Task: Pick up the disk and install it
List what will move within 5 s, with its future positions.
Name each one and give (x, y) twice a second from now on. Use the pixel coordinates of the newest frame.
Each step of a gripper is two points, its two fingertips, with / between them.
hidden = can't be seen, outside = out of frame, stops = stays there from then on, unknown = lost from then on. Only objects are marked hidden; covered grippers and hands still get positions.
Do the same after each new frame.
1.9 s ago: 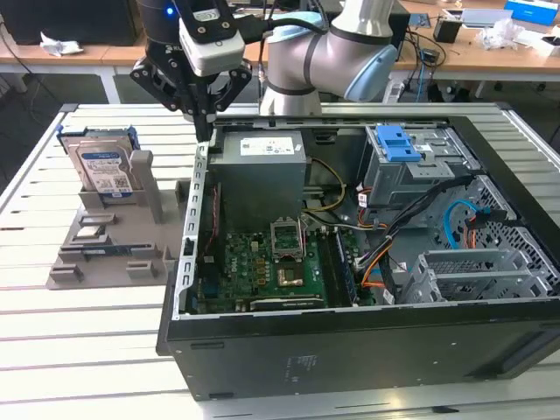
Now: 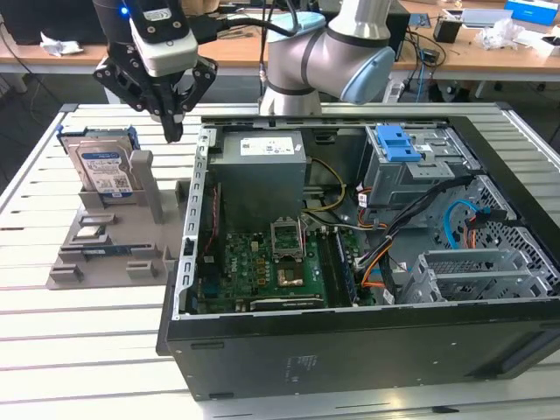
black two-finger gripper: (171, 142)/(177, 141) (165, 142)/(171, 141) (159, 142)/(165, 141) (153, 142)/(159, 141) (147, 142)/(153, 141) (139, 142)/(145, 141) (130, 142)/(137, 142) (122, 143)/(129, 142) (113, 142)/(120, 141) (105, 142)/(112, 141) (97, 142)/(103, 141)

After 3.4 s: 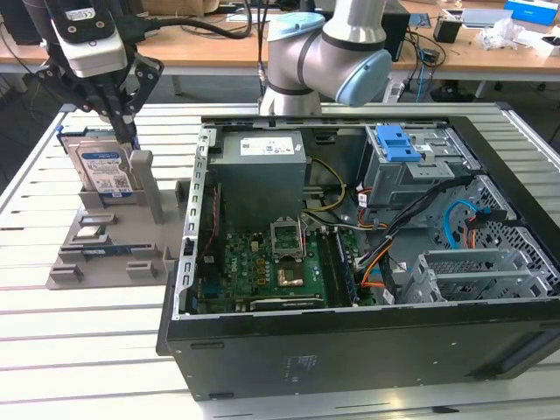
black two-finger gripper: (123, 143)/(130, 142) (115, 142)/(122, 142) (107, 142)/(113, 141) (98, 142)/(105, 141) (90, 142)/(96, 141) (83, 141)/(89, 140) (76, 140)/(82, 139) (69, 138)/(75, 138) (62, 138)/(68, 137) (56, 137)/(62, 136) (52, 137)/(59, 136)

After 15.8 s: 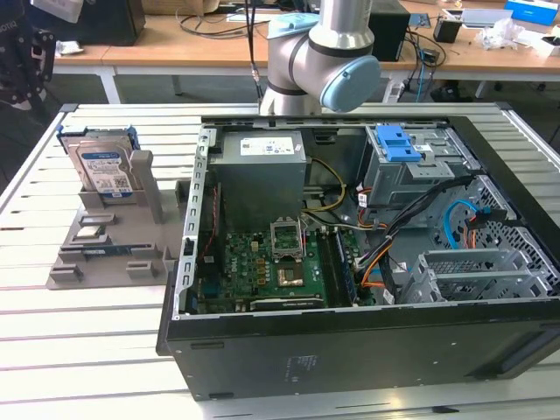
black two-finger gripper: (44, 125)/(48, 123) (44, 125)/(48, 122) (44, 125)/(48, 122) (44, 125)/(48, 122) (44, 125)/(48, 122) (44, 125)/(47, 122) (41, 127)/(50, 118) (37, 129)/(53, 114) (36, 129)/(56, 109) (39, 124)/(59, 103) (44, 116)/(63, 98)

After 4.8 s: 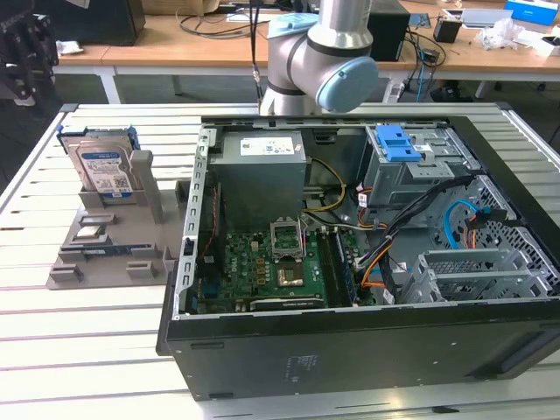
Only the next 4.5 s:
black two-finger gripper: (42, 119)/(62, 100) (47, 113)/(64, 95) (52, 107)/(67, 92) (56, 102)/(70, 88) (60, 97)/(72, 84) (64, 93)/(75, 80) (68, 88)/(79, 76) (70, 84)/(82, 72) (74, 80)/(85, 69) (76, 78)/(87, 66)

